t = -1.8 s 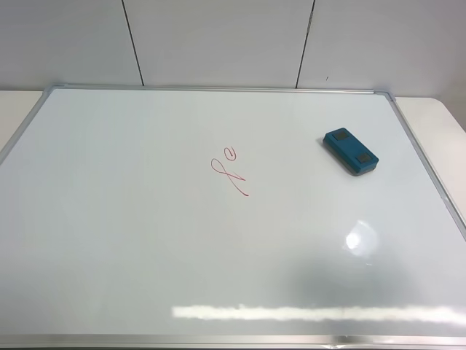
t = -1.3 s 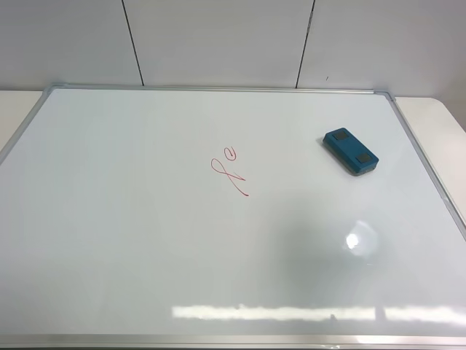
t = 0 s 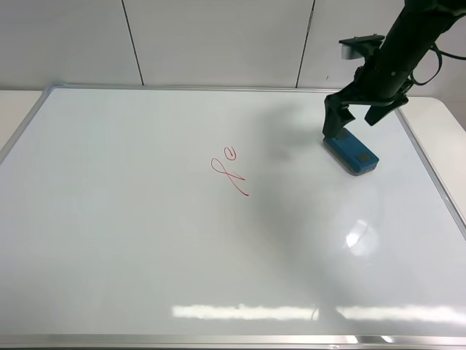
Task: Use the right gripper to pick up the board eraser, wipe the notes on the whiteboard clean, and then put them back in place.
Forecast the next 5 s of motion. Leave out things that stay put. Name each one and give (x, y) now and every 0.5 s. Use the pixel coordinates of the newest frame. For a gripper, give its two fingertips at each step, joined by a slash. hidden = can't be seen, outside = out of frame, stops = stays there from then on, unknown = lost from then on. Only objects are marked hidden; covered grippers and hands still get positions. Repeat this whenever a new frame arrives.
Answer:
blue board eraser: (350, 151) (350, 151) (350, 151) (350, 151) (350, 151) (351, 151) (352, 148) (325, 140) (263, 152) (219, 187) (224, 182)
black robot gripper: (328, 137)/(369, 124) (338, 146)/(381, 133) (331, 158)/(372, 147) (324, 160)/(365, 149) (324, 159)/(364, 148) (330, 156)/(364, 147) (341, 148)/(362, 142) (314, 141)/(335, 134) (251, 154)/(273, 146) (206, 191)/(228, 181) (212, 186)/(234, 176)

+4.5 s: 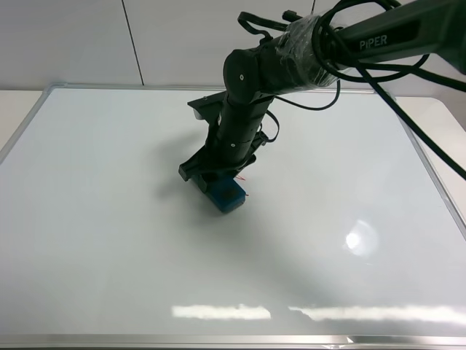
blue board eraser: (218, 187) (224, 182) (241, 171) (233, 178) (225, 186) (224, 190) (239, 187) (260, 167) (234, 161) (198, 161) (217, 158)
black robot gripper: (206, 191)/(228, 181) (212, 186)/(234, 176) (229, 174)/(250, 165) (221, 182)/(242, 171) (213, 190)/(233, 178) (213, 196)/(232, 182) (227, 192)/(247, 179) (248, 170)/(270, 160) (222, 164)/(244, 154) (185, 166)/(207, 155) (205, 164)/(228, 153)

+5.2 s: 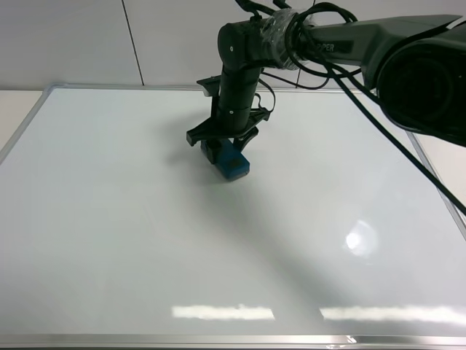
blue board eraser: (225, 157) (269, 132) (337, 120) (416, 173) (419, 199) (403, 198) (388, 197) (380, 197) stops
black robot gripper: (213, 163)/(236, 152) (257, 137)/(281, 126) (322, 124)/(350, 115) (397, 174)/(431, 170) (401, 200)/(435, 198) (384, 198)/(423, 197) (366, 195)/(412, 196) (361, 178)/(412, 181) (367, 146)/(423, 152) outside outside

